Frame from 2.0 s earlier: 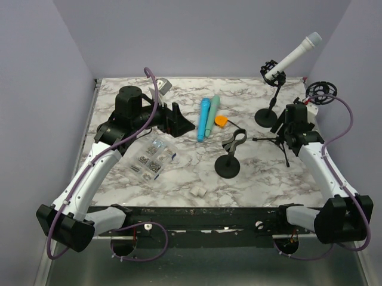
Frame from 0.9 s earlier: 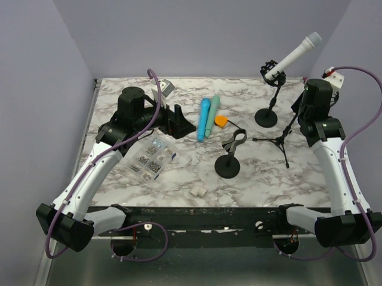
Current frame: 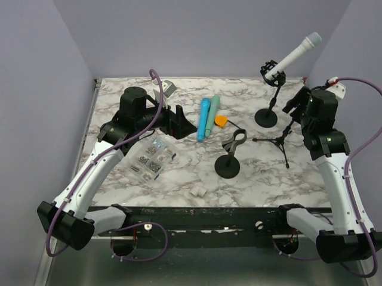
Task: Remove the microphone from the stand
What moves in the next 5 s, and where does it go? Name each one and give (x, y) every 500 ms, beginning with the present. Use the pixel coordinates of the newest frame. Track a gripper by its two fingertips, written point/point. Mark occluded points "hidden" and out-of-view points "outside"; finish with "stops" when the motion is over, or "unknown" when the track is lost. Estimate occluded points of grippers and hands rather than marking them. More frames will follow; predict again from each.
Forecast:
white microphone: (294, 57) (294, 57) (294, 57) (294, 57) (294, 57) (294, 57) (294, 57) (294, 57) (294, 56) (294, 55) (305, 38)
black tripod stand with shock mount: (294, 123) (295, 124) (295, 125) (296, 125) (293, 125) (292, 125) (291, 127) (289, 135) stops
robot's right gripper: (290, 102)/(306, 112) (288, 138)/(294, 144) (283, 130)/(288, 137) (284, 131)/(286, 133) (278, 130)/(286, 134) (286, 103)/(298, 110) (294, 98)/(299, 100) (282, 124)/(287, 126) (294, 75)/(311, 88) (287, 58)/(296, 67) (293, 42)/(298, 46)

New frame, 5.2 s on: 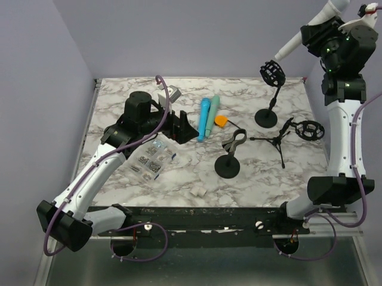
white microphone: (313, 27) (255, 65) (213, 99) (204, 100) (192, 95) (192, 115) (194, 124) stops
robot's left gripper: (184, 122)/(199, 133) (187, 112)/(200, 120) (199, 122)/(210, 125) (203, 119)/(207, 120) (188, 112)/(193, 112) (188, 125)/(193, 124) (192, 133)/(196, 132) (188, 136)/(200, 131) (186, 112)/(200, 110) (185, 114)/(200, 119) (186, 115)/(200, 122)
robot's right gripper: (302, 28)/(308, 31) (234, 77)/(237, 78) (206, 102)/(208, 103) (204, 103)/(207, 105) (222, 81)/(241, 85) (249, 84)/(271, 88) (263, 86)/(286, 92) (265, 84)/(290, 92) (310, 62)/(327, 76) (293, 64)/(300, 73) (285, 75)/(290, 82)

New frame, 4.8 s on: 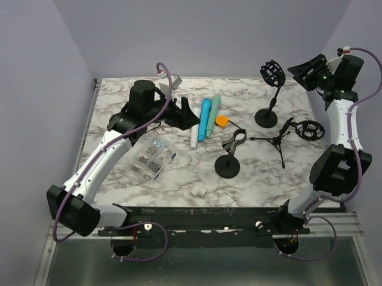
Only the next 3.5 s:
black round-base stand with shock mount: (270, 95) (270, 95) (270, 96) (269, 100) (268, 102) stops
robot's left gripper: (186, 114)/(200, 120) (187, 116)/(200, 123) (187, 115)/(200, 122) (187, 115)/(200, 122) (187, 115)/(200, 123) (176, 109)/(192, 118) (151, 125)/(169, 135) (150, 145)/(164, 150)
robot's right gripper: (289, 70)/(293, 77) (283, 78)/(287, 85) (284, 80)/(288, 86) (280, 87)/(285, 93) (277, 89)/(283, 96) (279, 73)/(294, 83) (254, 101)/(271, 106) (255, 145)/(269, 148)

